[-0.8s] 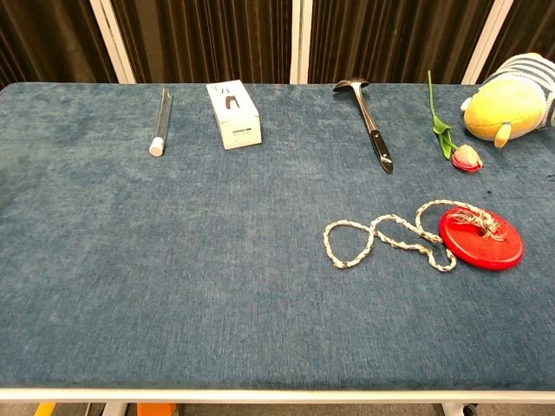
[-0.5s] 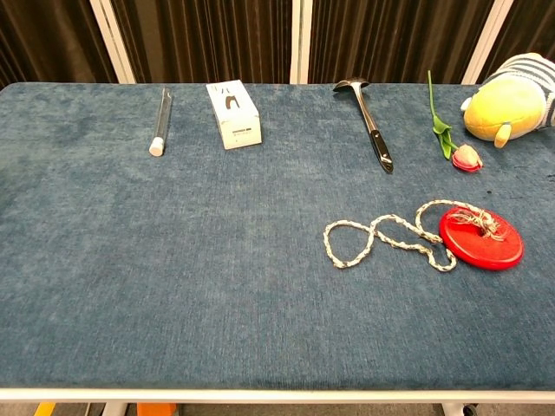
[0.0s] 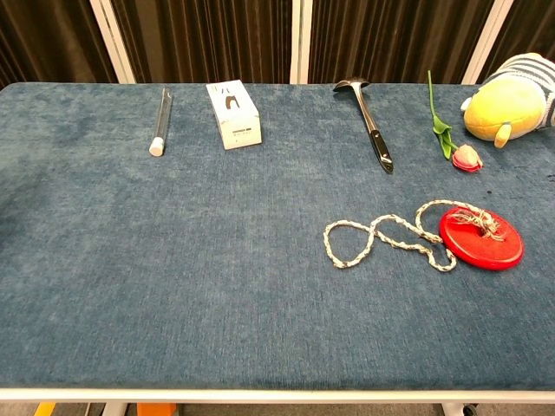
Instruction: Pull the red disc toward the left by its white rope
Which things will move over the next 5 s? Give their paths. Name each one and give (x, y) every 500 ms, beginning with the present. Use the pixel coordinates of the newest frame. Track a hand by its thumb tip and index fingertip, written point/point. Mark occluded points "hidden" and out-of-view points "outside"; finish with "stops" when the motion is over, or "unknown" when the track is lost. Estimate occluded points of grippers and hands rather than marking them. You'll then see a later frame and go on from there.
red disc: (481, 237) (481, 237) (481, 237) (481, 237) (481, 237) (481, 237) (481, 237) (480, 238) (480, 238) (340, 220) (194, 205)
white braided rope: (416, 233) (416, 233) (416, 233) (416, 234) (416, 233) (417, 235) (413, 238) (408, 240) (399, 237) (244, 196) (111, 172)
five-fingered robot hand: outside (115, 224)/(177, 113) (256, 262)/(323, 166) (307, 276)/(372, 187) (336, 282)/(396, 198) (345, 292)/(407, 205) (346, 295)/(400, 222) (339, 298)/(390, 235) (305, 270)/(308, 261) (143, 194)/(145, 186) (45, 149)/(48, 140)

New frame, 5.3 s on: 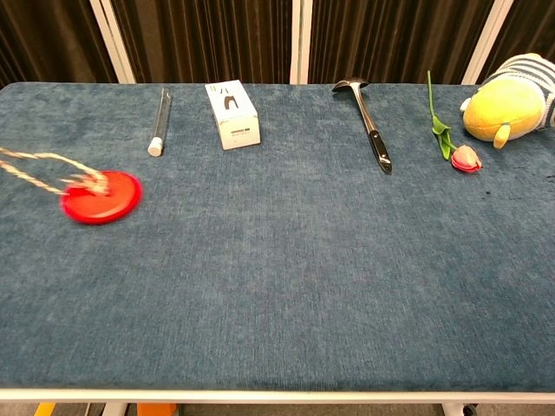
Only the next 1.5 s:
red disc: (101, 197) (61, 193) stops
white braided rope: (50, 173) (30, 179) (30, 169) (54, 179)
five-fingered robot hand: outside outside (0, 183)/(69, 121) (0, 134)/(39, 63)

